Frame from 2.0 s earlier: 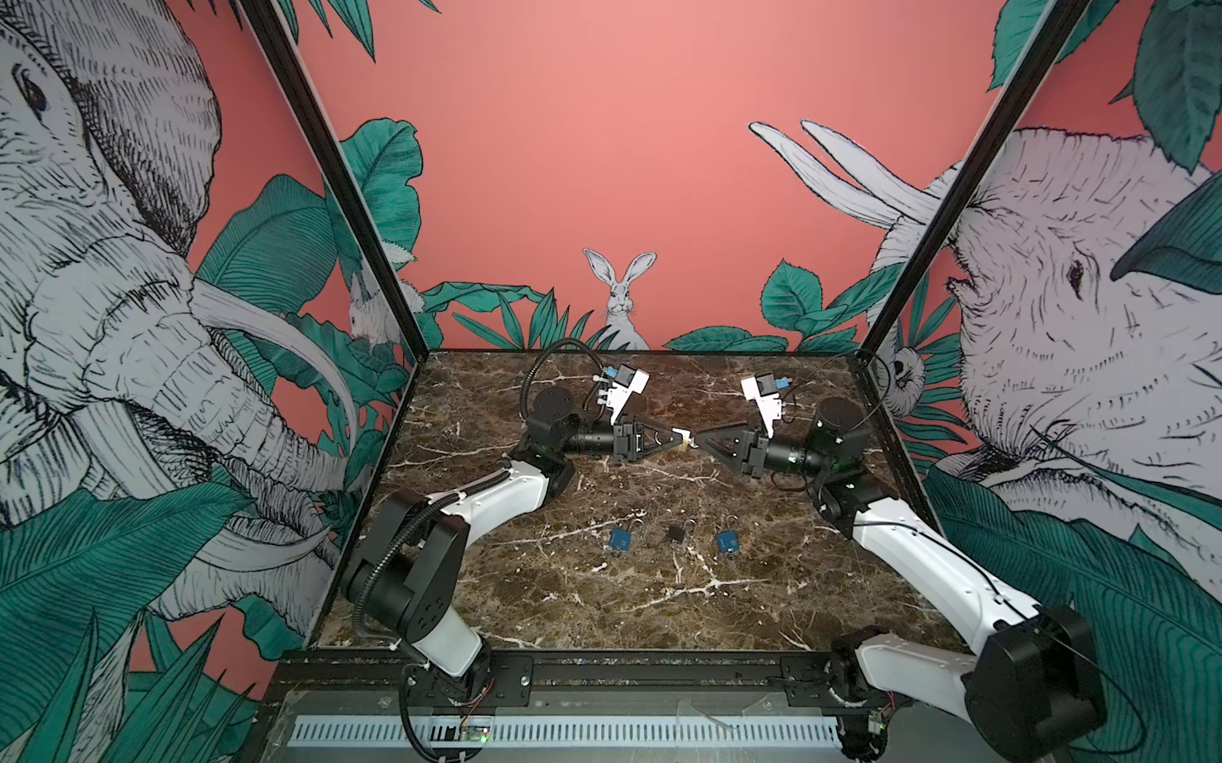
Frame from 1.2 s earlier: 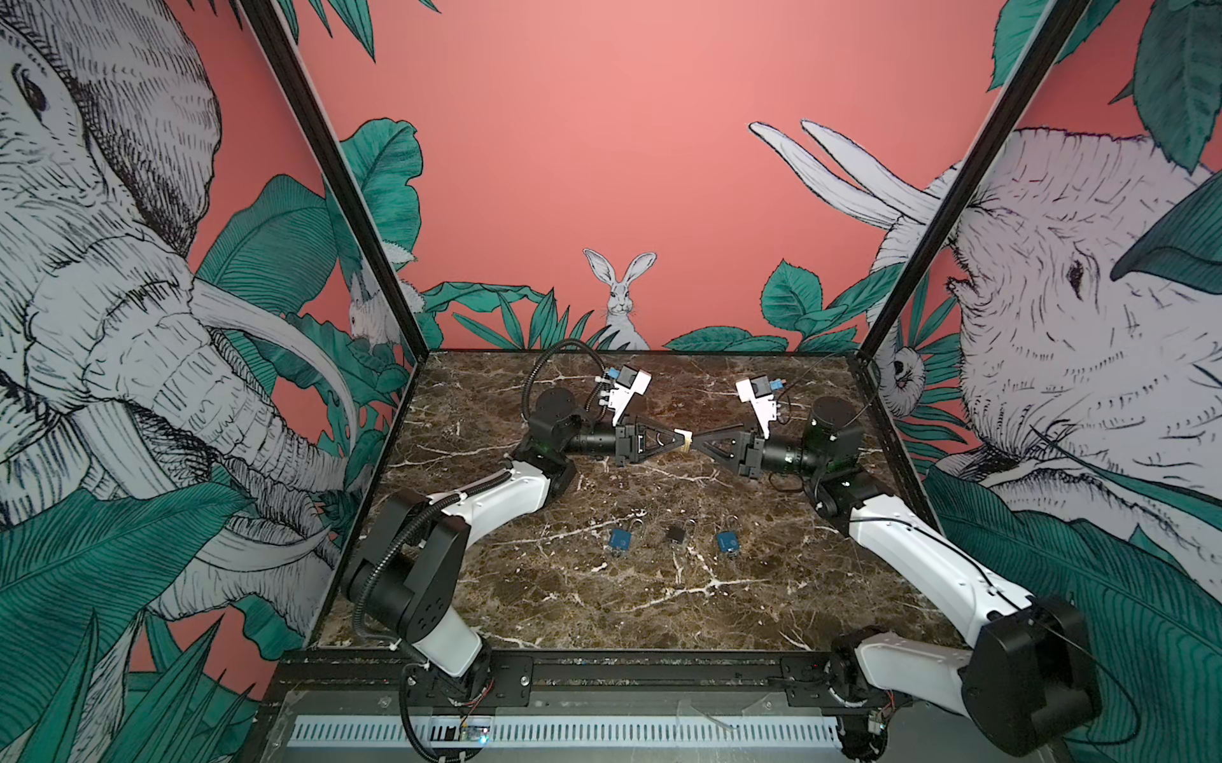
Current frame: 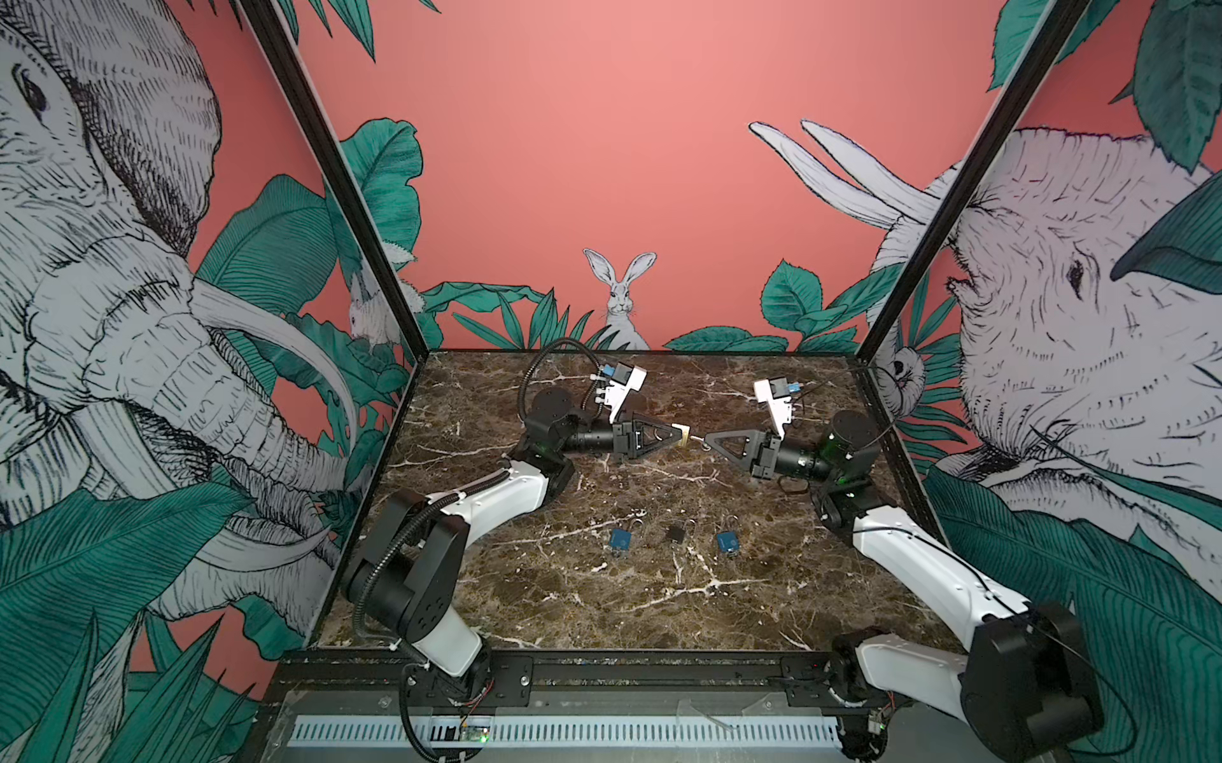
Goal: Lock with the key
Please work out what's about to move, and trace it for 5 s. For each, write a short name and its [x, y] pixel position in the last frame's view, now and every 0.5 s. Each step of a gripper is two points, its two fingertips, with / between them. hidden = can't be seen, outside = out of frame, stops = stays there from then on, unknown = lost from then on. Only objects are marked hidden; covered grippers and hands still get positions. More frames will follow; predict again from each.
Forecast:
small brass padlock: [682, 429] [704, 454] [744, 517] [763, 534] [762, 536] [766, 527] [768, 525] [768, 525] [768, 525] hidden hidden
robot's left gripper: [679, 431]/[679, 433] [716, 453]/[717, 455] [749, 515]/[751, 517] [771, 533]/[773, 535] [771, 535]/[772, 536] [769, 515]/[775, 522] [754, 482]/[770, 496] [700, 422]/[733, 446] [649, 471]/[688, 485] [635, 488]/[674, 498] [646, 491]/[682, 501]
robot's right gripper: [705, 441]/[705, 441] [753, 443]/[753, 443] [792, 509]/[792, 509] [786, 520]/[787, 521] [781, 517]/[781, 517] [778, 514]/[783, 519] [786, 496]/[795, 504] [770, 490]/[782, 497] [728, 502]/[745, 506] [721, 529]/[744, 531] [714, 534]/[737, 534]

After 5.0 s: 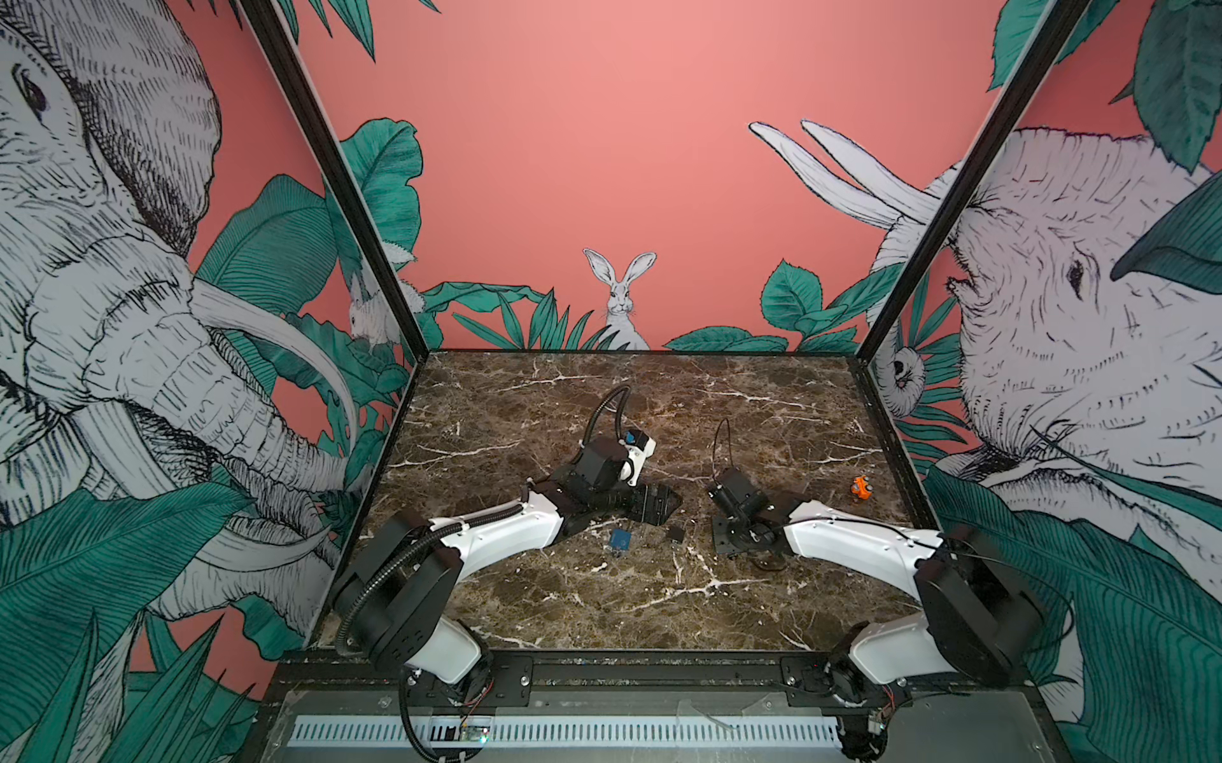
blue padlock: [727, 540] hidden hidden hidden [684, 504] [684, 507] [674, 496] [662, 481] [653, 463] [651, 429] [659, 427]
robot's left gripper: [646, 491]/[682, 501] [649, 493]/[684, 503] [648, 492]/[682, 502] [644, 493]/[677, 498] [662, 484]/[690, 483] [670, 489]/[688, 487] [682, 486]/[688, 485] [684, 481]/[686, 481] [655, 439]/[656, 438] [650, 414]/[650, 412] [656, 411]/[656, 410]
robot's right gripper: [714, 534]/[737, 534] [715, 539]/[734, 539] [715, 540]/[731, 539] [686, 524]/[698, 519] [673, 505]/[684, 498] [674, 507]/[684, 500] [670, 509]/[680, 500] [673, 491]/[690, 482] [694, 436]/[712, 431] [677, 443]/[691, 431] [668, 435]/[683, 423]

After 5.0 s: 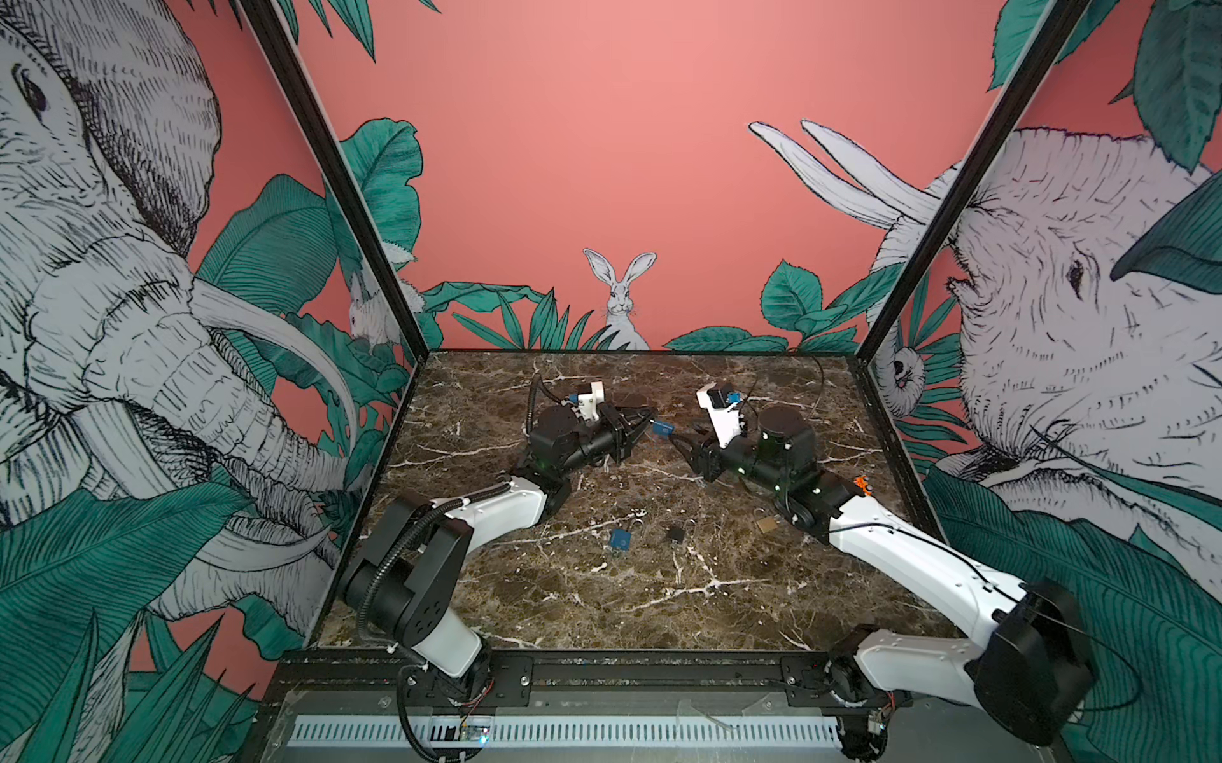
blue padlock: [659, 427] [661, 425] [676, 422] [682, 434] [677, 454] [680, 444] [685, 440] [689, 437] stops
robot's left gripper: [656, 411]/[656, 410] [656, 409]/[656, 408] [656, 411]/[656, 405] [648, 399]/[665, 404] [660, 419]/[668, 428] [668, 426]/[672, 431] [671, 429]/[674, 432] [672, 428]/[674, 430] [674, 431]/[675, 431] [683, 431]/[684, 432] [688, 432]/[688, 432]
robot's right gripper: [668, 435]/[683, 423] [658, 433]/[666, 426] [660, 430]/[662, 428] [685, 442]/[685, 443] [682, 454]/[682, 455] [687, 443]/[687, 444] [695, 438]/[695, 438] stops

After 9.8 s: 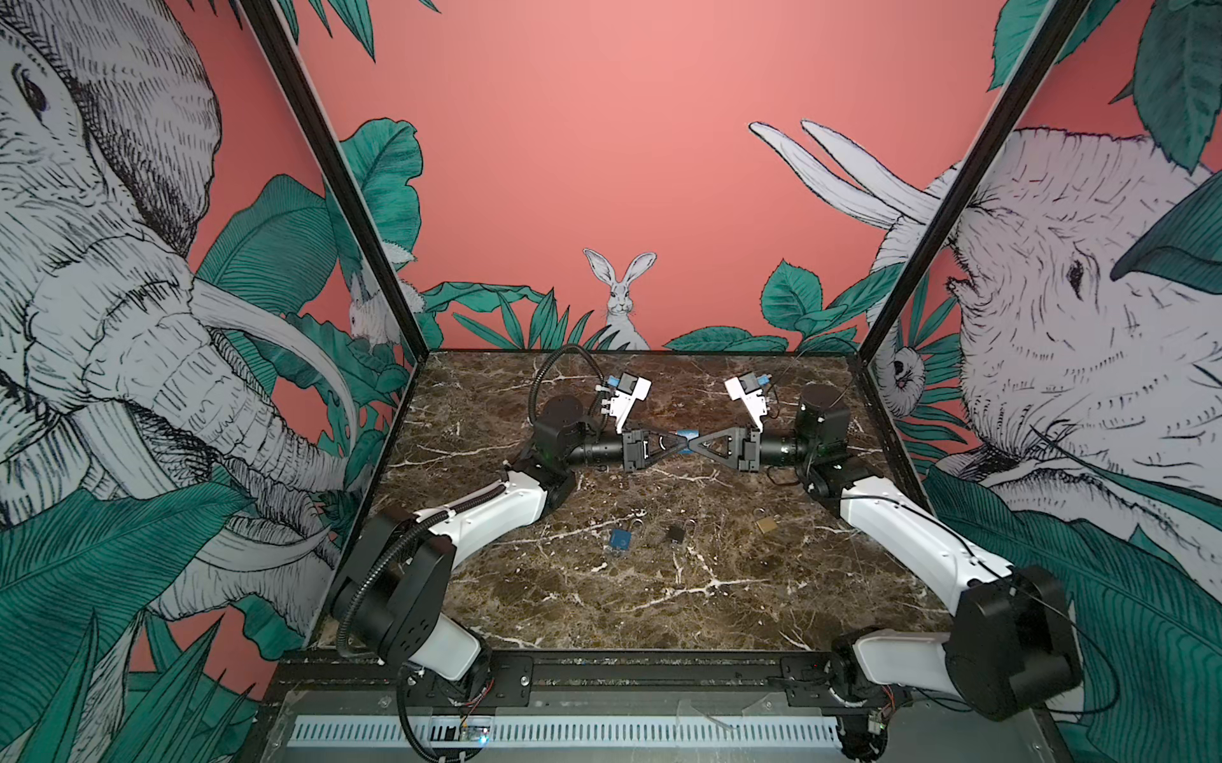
blue padlock: [684, 441] [679, 442] [677, 445] [682, 459] [685, 467] [684, 465] [685, 461] [688, 455] stops
robot's right gripper: [690, 445]/[689, 444] [700, 434]/[703, 432] [719, 446]/[723, 439] [717, 460]/[718, 452] [711, 470]/[711, 464] [702, 469]/[702, 468] [701, 468]/[701, 468] [702, 462]/[702, 461] [703, 459]/[703, 457] [706, 457]/[707, 452] [708, 450]/[708, 449]

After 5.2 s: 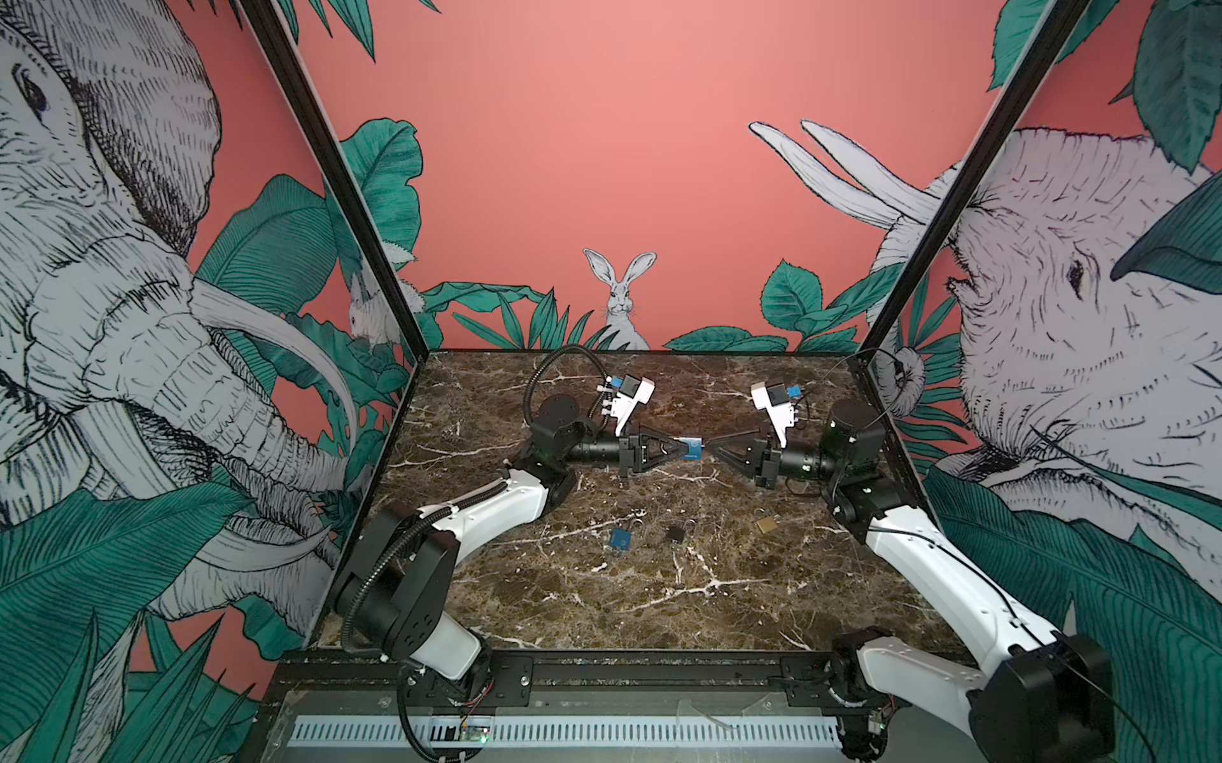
blue padlock: [689, 448] [690, 448] [689, 447] [678, 439] [708, 493] [722, 516] [725, 518] [726, 517] [726, 517] [726, 517] hidden
robot's left gripper: [684, 444]/[685, 447] [685, 443]/[686, 446] [685, 442]/[685, 444] [677, 437]/[680, 439] [722, 503]/[724, 506] [724, 524]/[726, 527] [727, 518]/[730, 522] [731, 503]/[738, 513] [705, 449]/[727, 477] [597, 428]/[638, 444] [586, 448]/[629, 457]
robot's right gripper: [707, 448]/[707, 447] [706, 448]/[706, 447] [711, 446]/[711, 446] [736, 440]/[736, 440] [759, 490]/[759, 490] [743, 507]/[743, 507] [744, 511]/[744, 511] [747, 513]/[753, 517] [744, 488]/[750, 491] [715, 489]/[721, 490] [681, 512]/[697, 513]

